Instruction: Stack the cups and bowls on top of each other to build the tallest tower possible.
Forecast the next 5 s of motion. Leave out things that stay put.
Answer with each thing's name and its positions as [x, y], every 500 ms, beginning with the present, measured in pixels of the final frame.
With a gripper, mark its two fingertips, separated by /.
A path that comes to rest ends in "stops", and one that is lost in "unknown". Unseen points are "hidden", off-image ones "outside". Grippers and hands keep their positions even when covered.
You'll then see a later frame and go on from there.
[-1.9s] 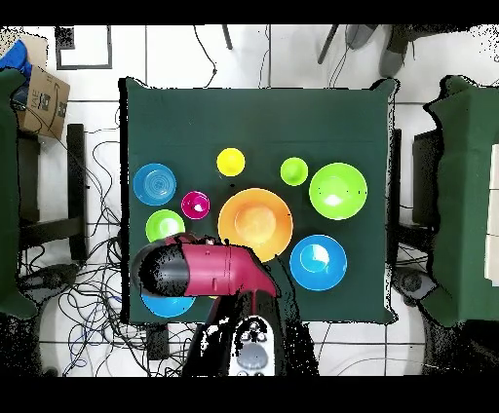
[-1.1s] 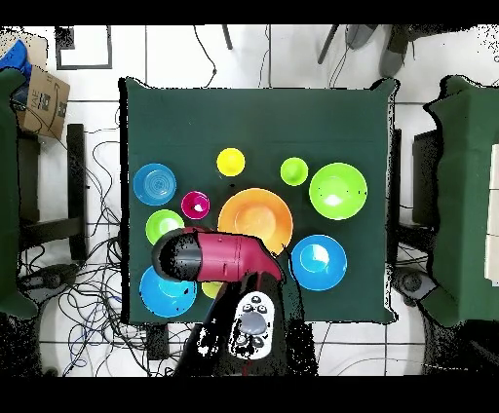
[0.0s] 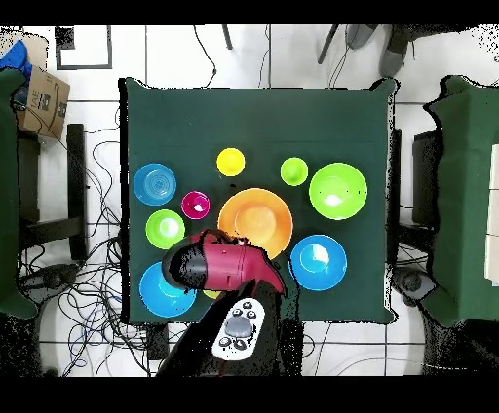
large orange bowl: [255, 225] [255, 225] [255, 225] [255, 225] [255, 225] [255, 225] [255, 225] [255, 225] [255, 230] [253, 235] [254, 237]
gripper: [229, 233]/[243, 237] [225, 226]/[240, 231] [210, 222]/[225, 226] [197, 218]/[212, 222] [192, 228]/[207, 230] [205, 236]/[219, 238] [218, 236]/[232, 239] [220, 233]/[234, 236] [219, 226]/[233, 229] [219, 221]/[233, 224] [215, 213]/[230, 216]

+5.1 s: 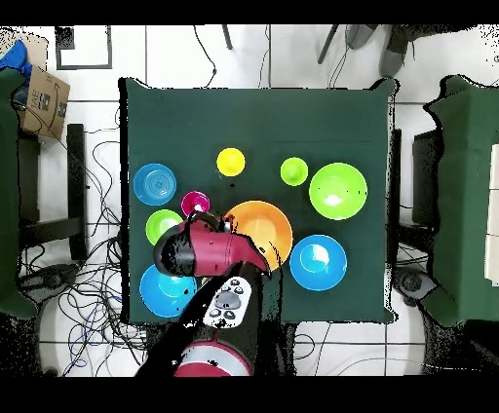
gripper: [215, 209]/[229, 213] [212, 200]/[227, 204] [209, 204]/[224, 208] [208, 215]/[223, 218] [219, 223]/[233, 226] [226, 226]/[239, 229] [228, 225]/[241, 228] [229, 226]/[242, 229] stops

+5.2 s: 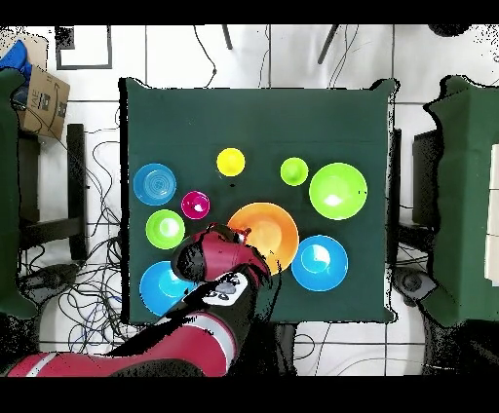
large orange bowl: [262, 239] [262, 239] [264, 238] [266, 237] [267, 237] [264, 236] [257, 237] [248, 242] [246, 242] [249, 232] [251, 217]
gripper: [233, 224]/[246, 228] [231, 223]/[244, 227] [235, 224]/[239, 225] [239, 221]/[239, 221] [239, 221]/[239, 221] [235, 223]/[235, 223] [227, 226]/[227, 226] [219, 226]/[219, 226] [218, 223]/[218, 223] [222, 211]/[222, 211] [226, 194]/[226, 194]

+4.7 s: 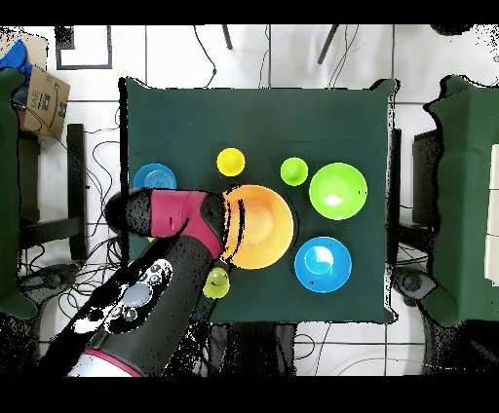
large orange bowl: [251, 227] [250, 210] [243, 208] [238, 205] [238, 199] [240, 189] [234, 178] [223, 172] stops
gripper: [225, 204]/[225, 204] [225, 187]/[225, 187] [219, 182]/[219, 182] [215, 181]/[215, 181] [216, 175]/[216, 175] [219, 163]/[219, 163] [210, 152]/[210, 152] [200, 149]/[200, 149] stops

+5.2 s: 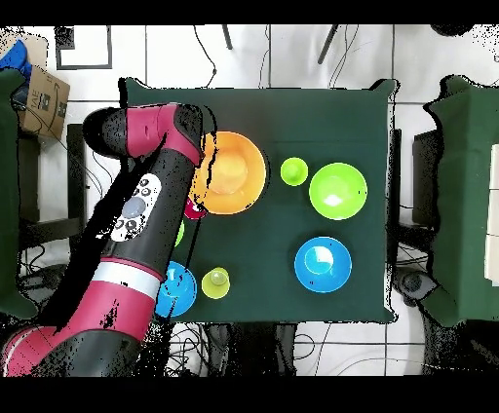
large orange bowl: [225, 173] [225, 173] [225, 174] [229, 177] [232, 179] [232, 180] [232, 181] [233, 180] [233, 179] [231, 175] [229, 173]
gripper: [201, 150]/[201, 150] [201, 150]/[201, 150] [202, 151]/[202, 151] [207, 155]/[207, 155] [209, 157]/[209, 157] [210, 158]/[210, 158] [210, 158]/[210, 158] [211, 159]/[211, 159] [211, 158]/[211, 158] [208, 153]/[208, 153] [204, 149]/[204, 149]

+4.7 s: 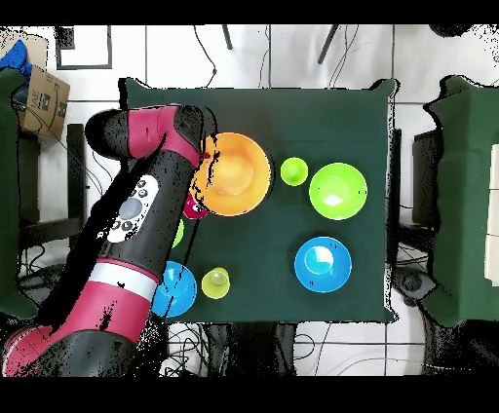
large orange bowl: [229, 174] [228, 173] [228, 173] [229, 174] [229, 176] [229, 177] [229, 181] [226, 189] [220, 189] stops
gripper: [206, 151]/[206, 151] [205, 149]/[205, 149] [204, 152]/[204, 152] [204, 157]/[204, 157] [205, 157]/[205, 157] [206, 157]/[206, 157] [206, 157]/[206, 157] [199, 151]/[211, 157] [197, 146]/[210, 152] [196, 145]/[208, 151] [201, 144]/[214, 151]

